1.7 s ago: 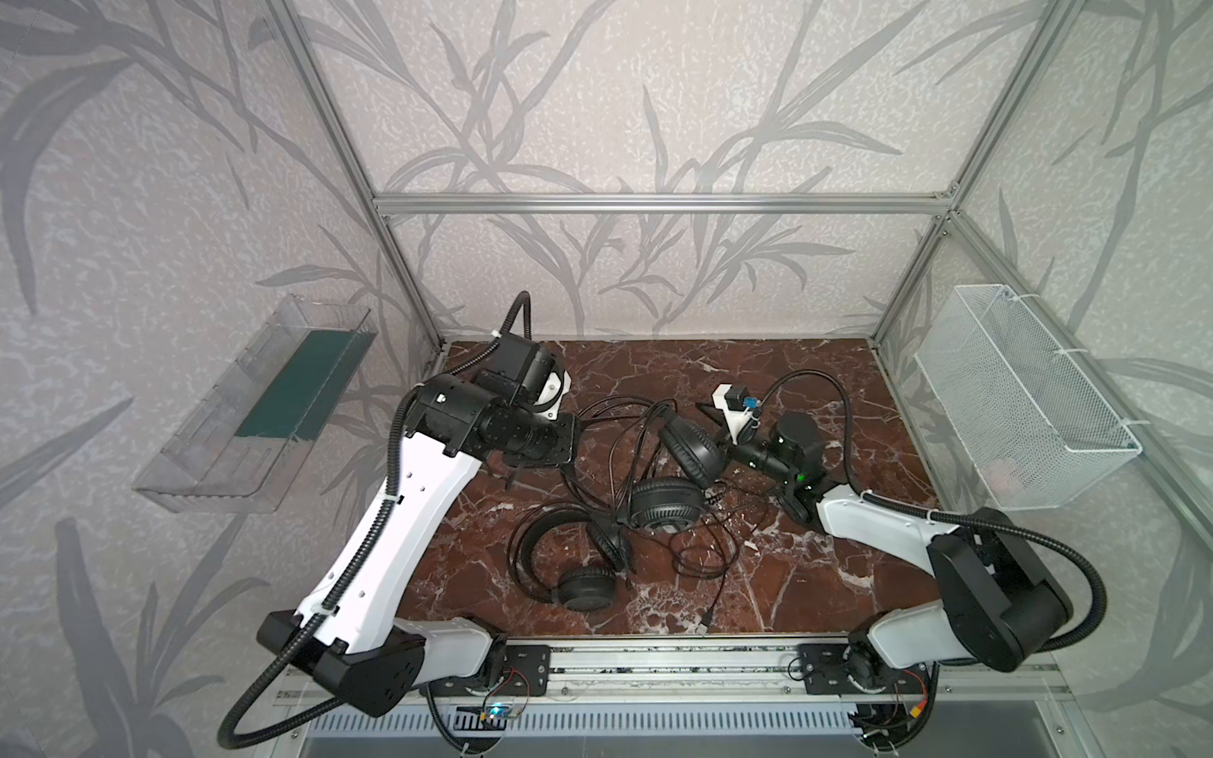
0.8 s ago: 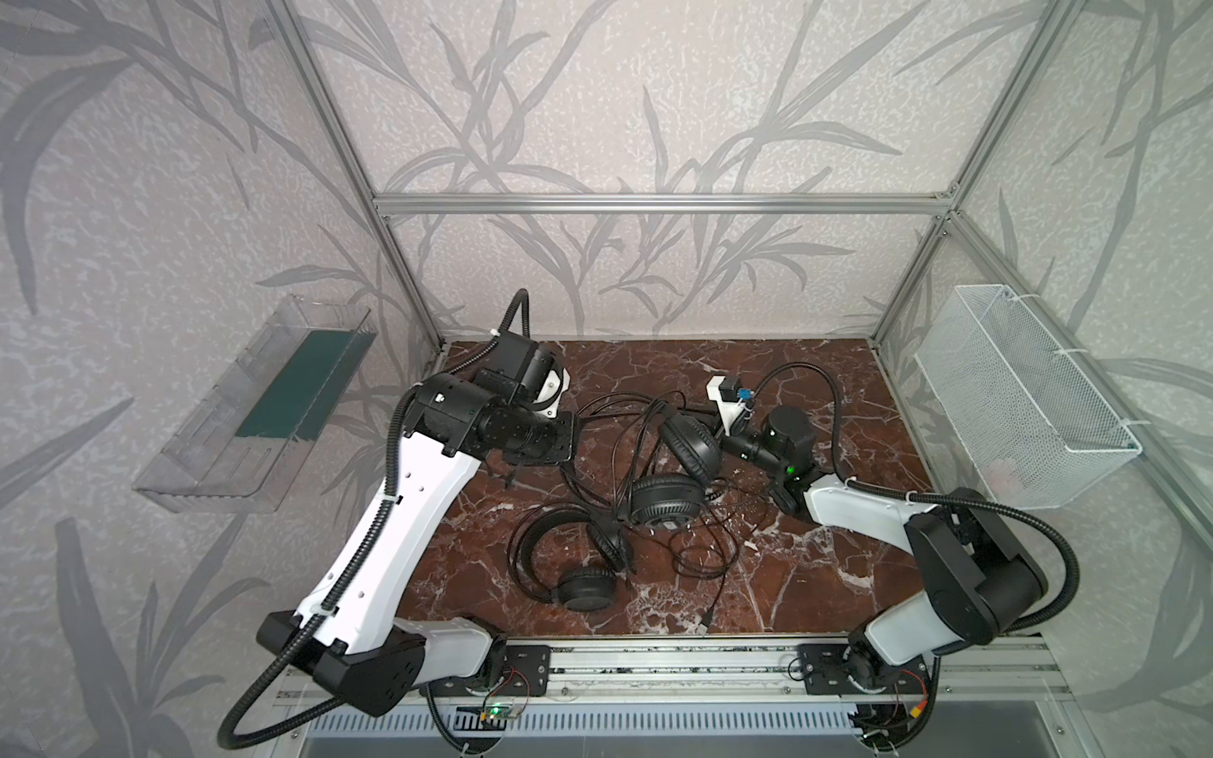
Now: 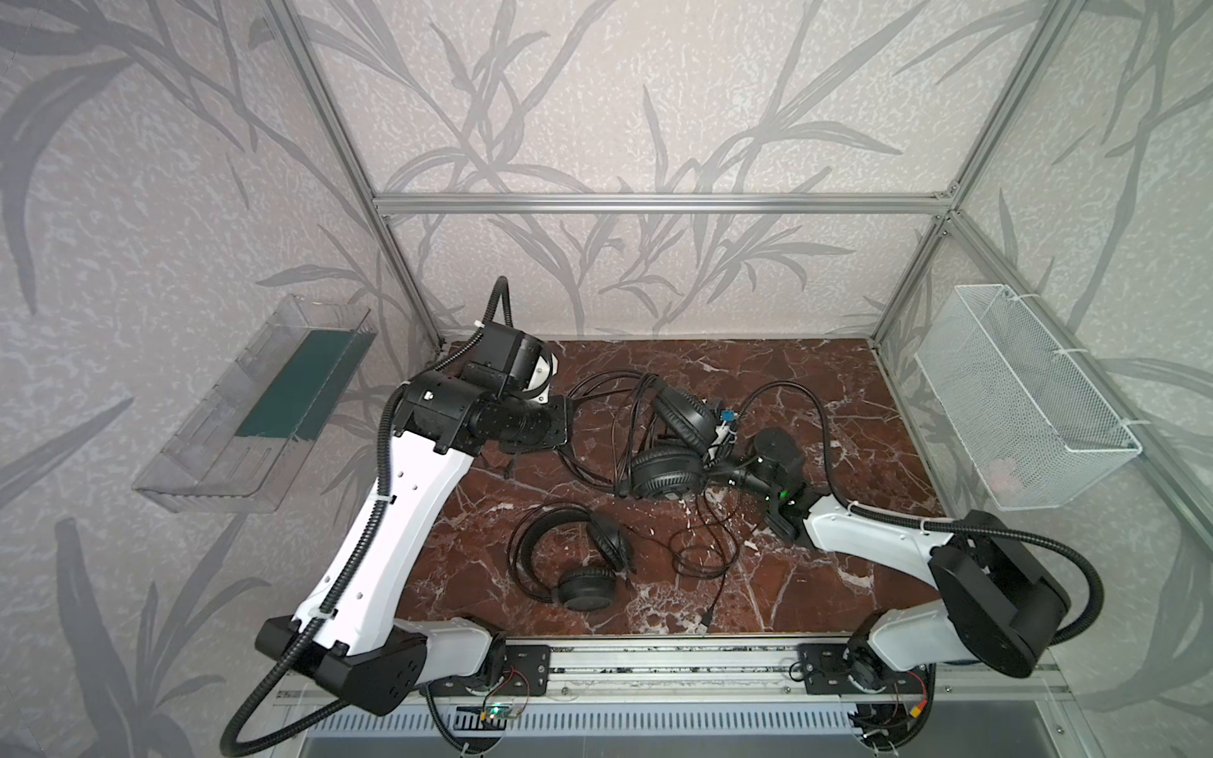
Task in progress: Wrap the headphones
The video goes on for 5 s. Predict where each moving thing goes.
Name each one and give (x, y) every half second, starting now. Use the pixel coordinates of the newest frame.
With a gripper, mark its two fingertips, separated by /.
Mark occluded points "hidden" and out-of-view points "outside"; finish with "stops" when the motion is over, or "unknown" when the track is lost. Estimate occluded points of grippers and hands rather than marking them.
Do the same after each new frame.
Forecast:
black wired headphones: (641, 434) (633, 431) (625, 429) (624, 424) (625, 417) (630, 407) stops
left gripper: (569, 426)/(563, 440) (564, 425)/(559, 438) (560, 423)/(554, 436) (566, 416)/(558, 428) (575, 406)/(565, 417) (585, 395)/(574, 404) (585, 396)/(573, 406) (590, 396)/(574, 407) (595, 391)/(573, 406) (593, 377)/(564, 395) (573, 407)/(547, 422)
right gripper: (699, 470)/(701, 478) (698, 465)/(703, 482) (696, 460)/(705, 486) (717, 475)/(726, 504) (738, 491)/(746, 522) (733, 493)/(740, 525) (729, 493)/(736, 527) (726, 495)/(733, 529) (724, 497)/(731, 531) (719, 492)/(727, 526) (702, 460)/(709, 491)

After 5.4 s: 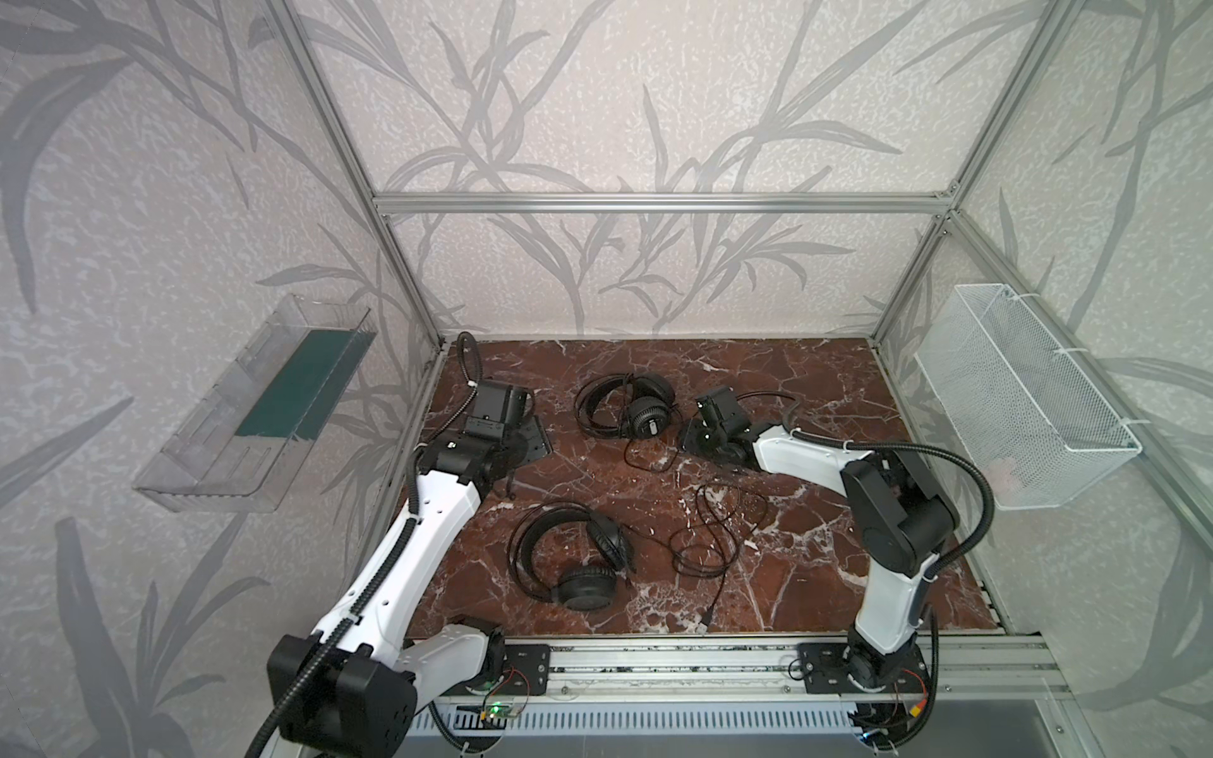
left gripper: (552, 445)/(525, 462) (553, 443)/(527, 460) (553, 443)/(527, 460) (553, 443)/(527, 460) (553, 443)/(527, 460) (553, 443)/(527, 460) (553, 443)/(527, 460) (554, 443)/(528, 460) (552, 461)/(526, 478) (536, 519)/(507, 539) (528, 551)/(494, 573)
right gripper: (680, 432)/(682, 453) (678, 430)/(682, 441) (674, 403)/(678, 412) (668, 373)/(672, 381) (642, 373)/(647, 379) (625, 373)/(631, 378) (629, 353)/(634, 363) (632, 340)/(636, 364) (649, 422)/(656, 450) (675, 490)/(688, 520) (670, 520)/(685, 548)

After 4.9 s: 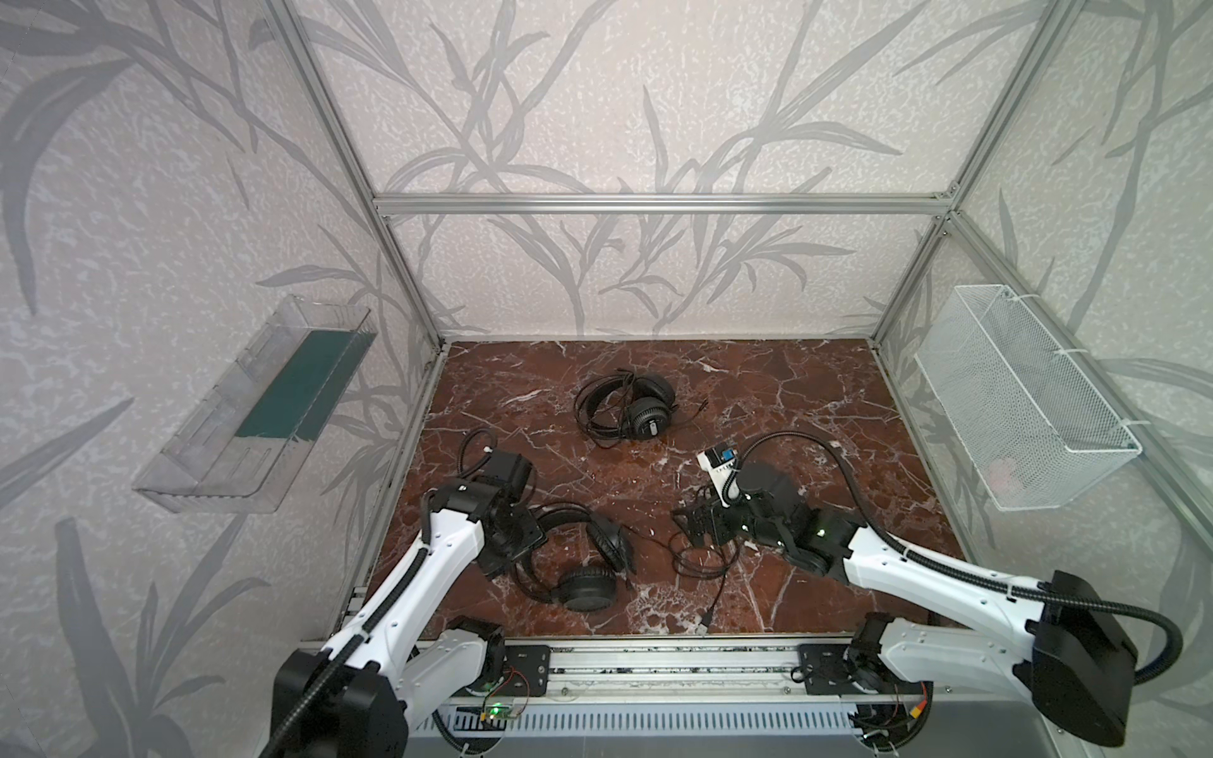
black wired headphones: (572, 557) (572, 557) (574, 554) (589, 532) (590, 532) (591, 528) (591, 524) (591, 516) (591, 512) (595, 503) (600, 492)
left gripper: (529, 551)/(495, 574) (525, 548)/(491, 567) (524, 545)/(509, 557) (533, 536)/(519, 548) (535, 536)/(522, 547) (539, 528)/(526, 539) (543, 512)/(530, 520) (552, 492)/(539, 499) (555, 484)/(542, 492) (560, 476)/(547, 484) (566, 467)/(553, 475)
right gripper: (671, 515)/(686, 544) (667, 536)/(682, 563) (667, 540)/(680, 567) stops

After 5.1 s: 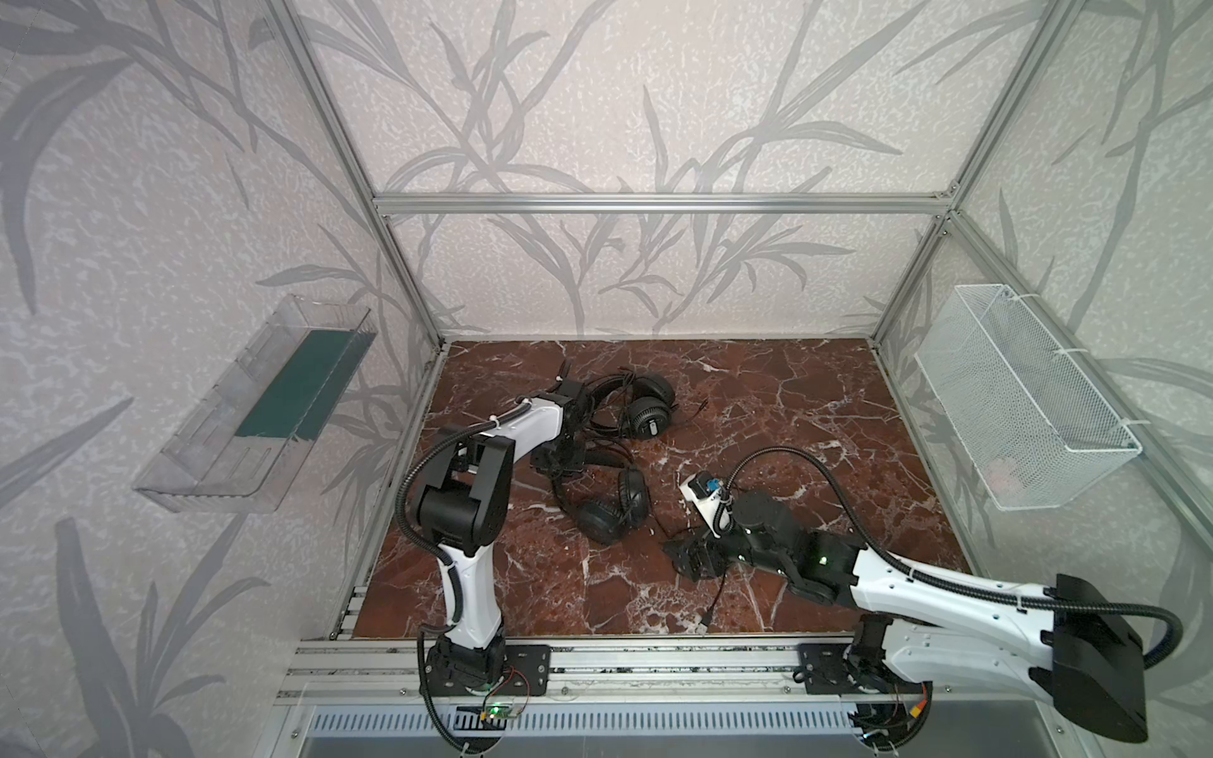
black wired headphones: (601, 491) (600, 483) (597, 464) (607, 468) (608, 474) (605, 474) (599, 478) (603, 493) (611, 517) stops
left gripper: (567, 466)/(553, 474) (550, 473)/(541, 485) (542, 462)/(536, 476) (548, 465)/(543, 479) (549, 469)/(544, 483) (546, 468)/(540, 481) (540, 472)/(534, 485) (546, 485)/(540, 498) (556, 500)/(551, 513) stops
right gripper: (665, 548)/(680, 574) (671, 549)/(682, 576) (688, 534)/(713, 570) (683, 525)/(708, 557) (683, 498)/(701, 521) (688, 462)/(697, 474) (696, 519)/(701, 527) (661, 527)/(667, 534) (649, 478)/(654, 485) (627, 480)/(632, 488) (606, 500)/(612, 508)

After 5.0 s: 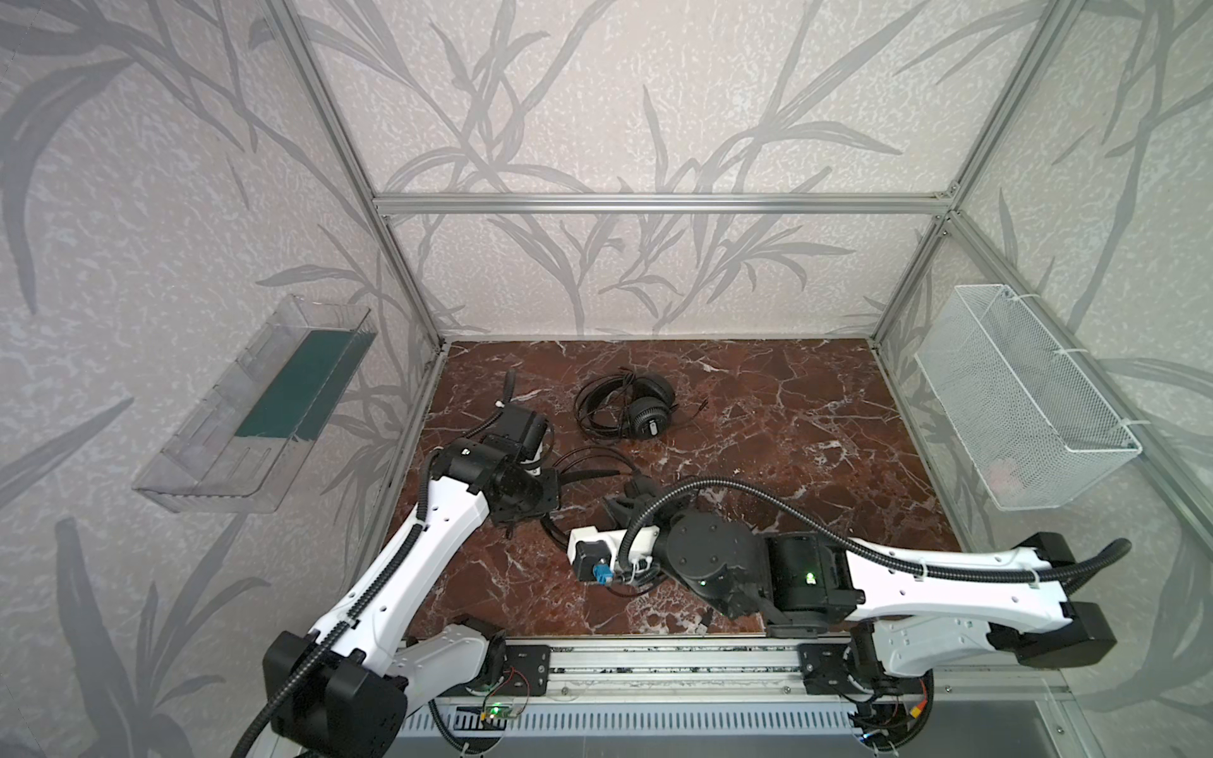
black wired headphones: (606, 510) (606, 510) (601, 504) (594, 485) (597, 501) (602, 519) (597, 508) (600, 507) (606, 513) (613, 519) (615, 524)
left gripper: (550, 496)/(544, 510) (550, 496)/(544, 510) (544, 491)/(539, 504) (533, 478)/(528, 492) (537, 492)/(531, 505) (541, 507)/(536, 520) (538, 499)/(532, 512) (541, 498)/(535, 511) (547, 500)/(541, 513) stops
right gripper: (606, 500)/(612, 508) (596, 529)/(602, 536) (616, 518)/(622, 526) (625, 517)/(631, 525) (611, 509)/(616, 517) (595, 500)/(600, 508) (602, 512)/(608, 520) (591, 517)/(597, 525) (588, 495)/(594, 502) (589, 466)/(595, 474) (601, 458)/(607, 465)

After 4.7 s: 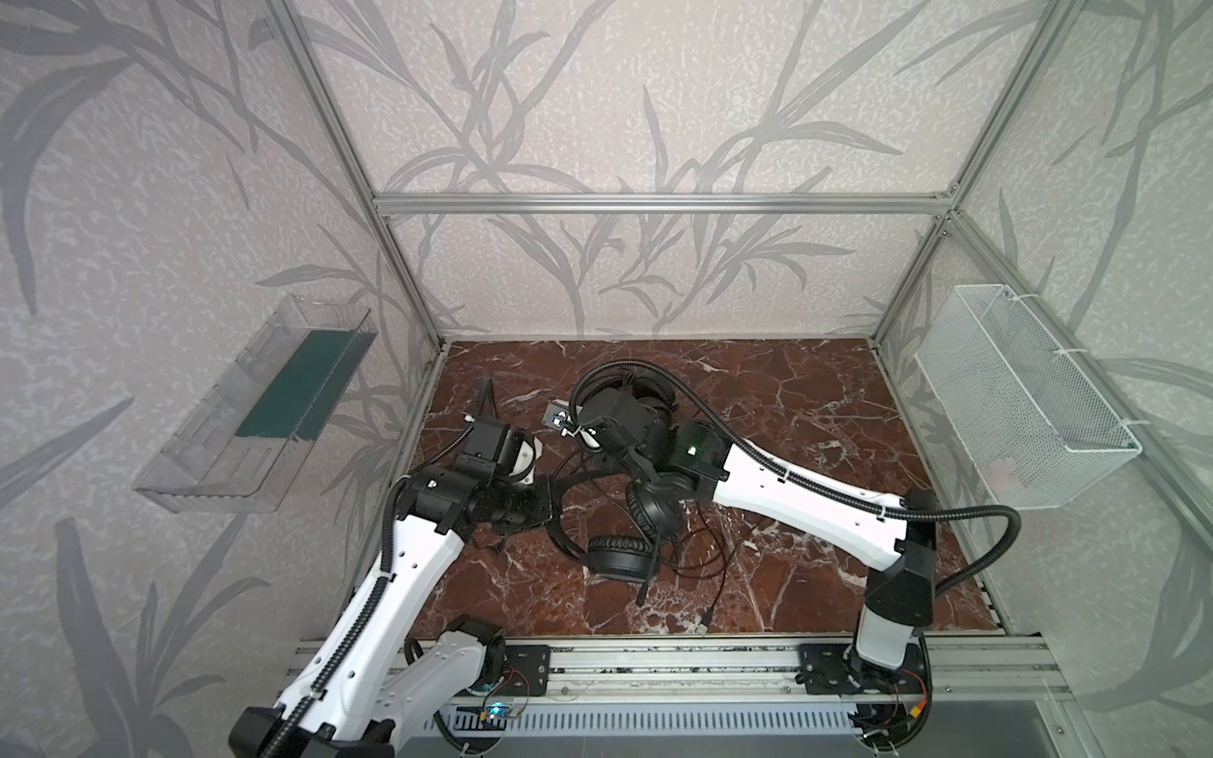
black wired headphones: (616, 521) (614, 526) (613, 528) (614, 527) (615, 525) (621, 516) (629, 501) (619, 476) (609, 451) (601, 432) (595, 417)
left gripper: (555, 502)/(550, 515) (553, 506)/(547, 519) (552, 507)/(546, 520) (553, 505)/(548, 518) (555, 503)/(549, 516) (559, 497)/(554, 510) (566, 488)/(562, 501) (555, 472)/(551, 487) (538, 449)/(534, 466) (524, 435)/(520, 452) (514, 424)/(510, 442)
right gripper: (589, 455)/(595, 462) (610, 460)/(615, 467) (627, 466)/(633, 473) (642, 474)/(648, 481) (656, 482)/(663, 489) (670, 480)/(678, 488) (685, 472)/(693, 480) (687, 485)/(694, 494) (674, 486)/(680, 495) (667, 476)/(672, 485) (661, 468)/(667, 478)

